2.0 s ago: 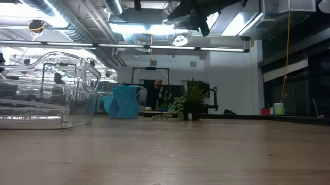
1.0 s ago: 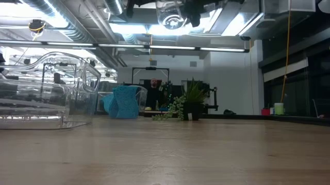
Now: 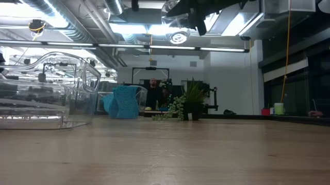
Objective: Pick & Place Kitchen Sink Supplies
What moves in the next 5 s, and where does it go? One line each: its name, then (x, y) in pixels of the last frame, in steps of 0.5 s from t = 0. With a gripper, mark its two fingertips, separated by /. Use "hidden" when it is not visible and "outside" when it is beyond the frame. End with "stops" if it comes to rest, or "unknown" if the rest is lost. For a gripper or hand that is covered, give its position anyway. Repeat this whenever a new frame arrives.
clear glass cup: (176, 21) (174, 14) (172, 9) (174, 14) (174, 17) (174, 17) (172, 10) (172, 10) (172, 11) (170, 10) (170, 7)
robot's left gripper: outside outside (162, 2)/(162, 2) outside outside outside outside outside outside outside outside
robot's right gripper: (168, 11)/(173, 21) outside/(168, 10) outside/(167, 7) (168, 6)/(171, 17) (167, 3)/(169, 14) (166, 2)/(169, 14) outside/(168, 10) outside outside/(168, 11) outside/(165, 6) outside/(165, 4)

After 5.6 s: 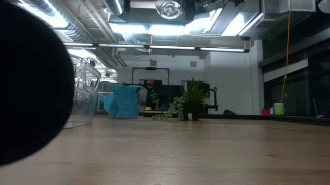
clear glass cup: (169, 4) (172, 11) (172, 10) (171, 10) (170, 9) (169, 7) (169, 7) (169, 7) (168, 2) stops
robot's right gripper: outside outside/(167, 7) outside/(167, 6) outside/(165, 3) outside outside outside outside outside outside outside

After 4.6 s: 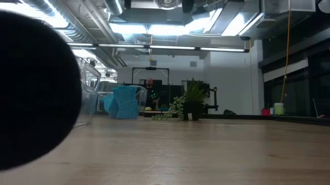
clear glass cup: (167, 1) (166, 2) (167, 5) (165, 8) (164, 6) (164, 5) (164, 6) (164, 4) (163, 2) (163, 2) (165, 6)
robot's right gripper: outside outside outside outside/(161, 3) outside outside outside outside outside outside outside

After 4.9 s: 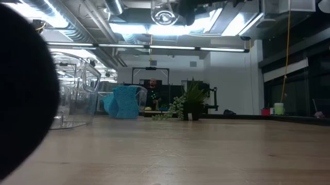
clear glass cup: (165, 7) (164, 6) (162, 3) (162, 1) (162, 1) (161, 2) (162, 2) (164, 4) (165, 5) (157, 8) (146, 12)
robot's right gripper: outside/(161, 0) outside outside outside outside outside outside outside outside outside/(167, 5) outside/(170, 4)

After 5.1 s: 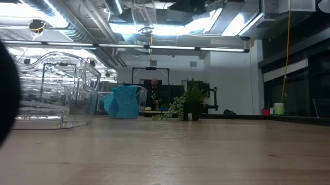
clear glass cup: (144, 13) (143, 11) (143, 10) (142, 9) (144, 8) (145, 8) (146, 9) (144, 8) (144, 8) (140, 7) (134, 5)
robot's right gripper: outside/(171, 4) (153, 7)/(166, 8) (148, 4)/(164, 7) outside outside outside outside outside/(155, 1) outside/(154, 0) outside/(154, 0) outside

